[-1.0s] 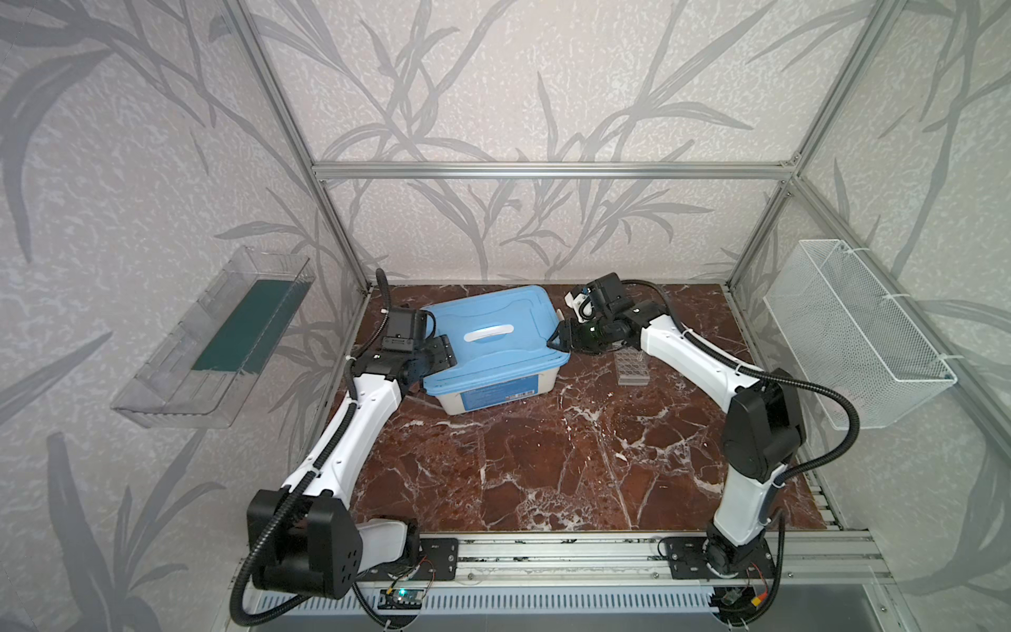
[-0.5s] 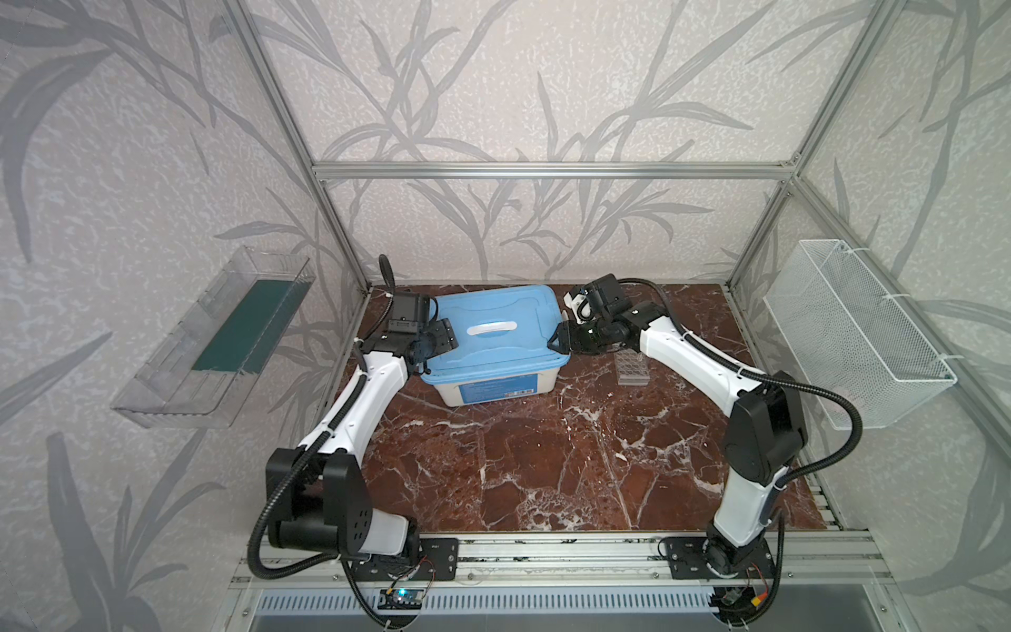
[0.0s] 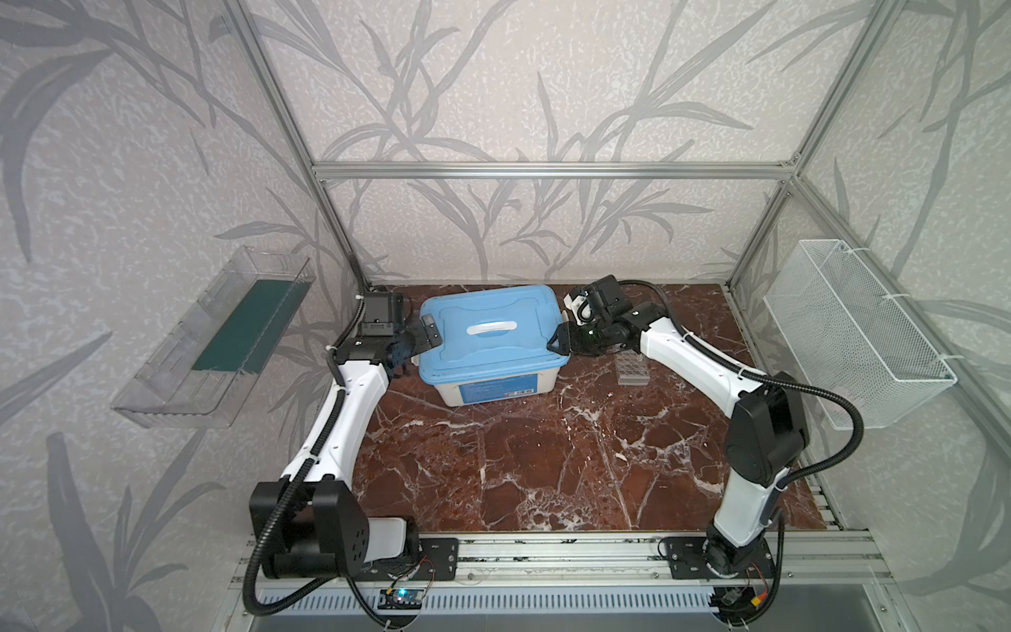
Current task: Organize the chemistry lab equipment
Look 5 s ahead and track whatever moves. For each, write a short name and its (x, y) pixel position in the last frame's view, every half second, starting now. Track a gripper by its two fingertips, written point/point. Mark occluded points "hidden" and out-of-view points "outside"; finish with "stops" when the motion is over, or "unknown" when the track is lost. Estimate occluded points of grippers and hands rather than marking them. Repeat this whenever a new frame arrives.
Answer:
storage box with blue lid: (494, 343) (495, 343) (499, 341) (503, 340) (506, 340) (506, 340) (507, 340) (516, 340) stops
robot's left gripper: (397, 346)/(435, 330) (419, 348)/(440, 335) (434, 336)/(443, 333) (438, 336)/(446, 333) (439, 336)/(446, 333) (439, 336)/(447, 334) (440, 334)/(448, 332) (456, 329)/(464, 327) (428, 334)/(462, 323) (400, 357)/(442, 343) (390, 380)/(432, 366)
robot's right gripper: (548, 348)/(567, 350) (547, 349)/(565, 351) (550, 349)/(568, 351) (552, 343)/(577, 343) (562, 326)/(594, 327) (554, 332)/(578, 335) (559, 331)/(575, 330) (519, 349)/(531, 346) (520, 315)/(546, 307) (642, 330)/(685, 328) (681, 386)/(724, 396)

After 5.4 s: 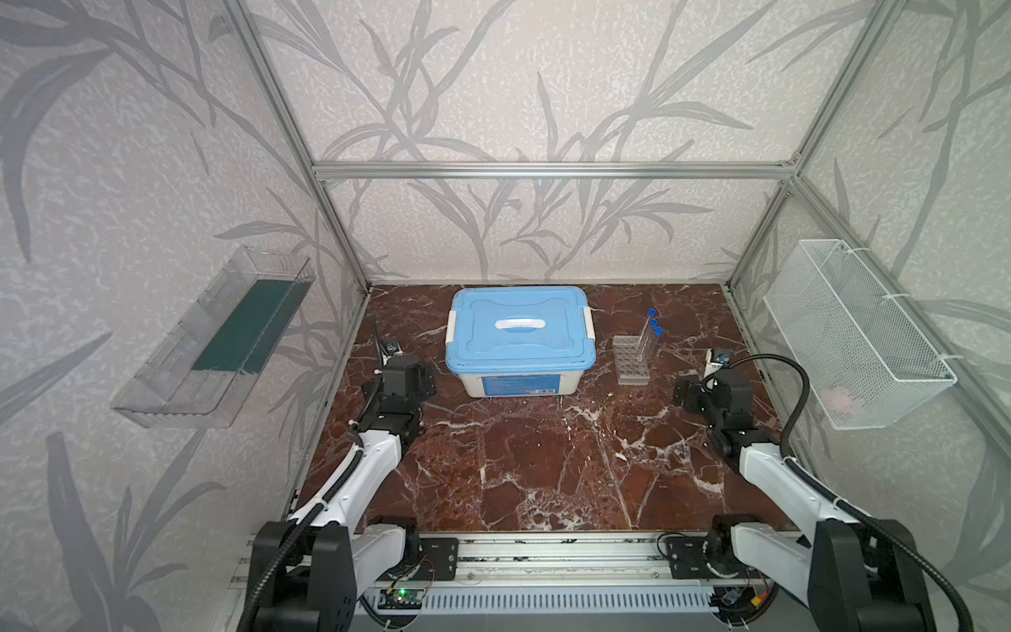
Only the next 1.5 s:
robot's left gripper: (377, 381)/(419, 370) (391, 374)/(430, 366) (398, 373)/(435, 367) (399, 371)/(436, 365)
robot's right gripper: (680, 379)/(722, 385) (661, 373)/(700, 374) (650, 371)/(687, 368) (646, 373)/(684, 368)

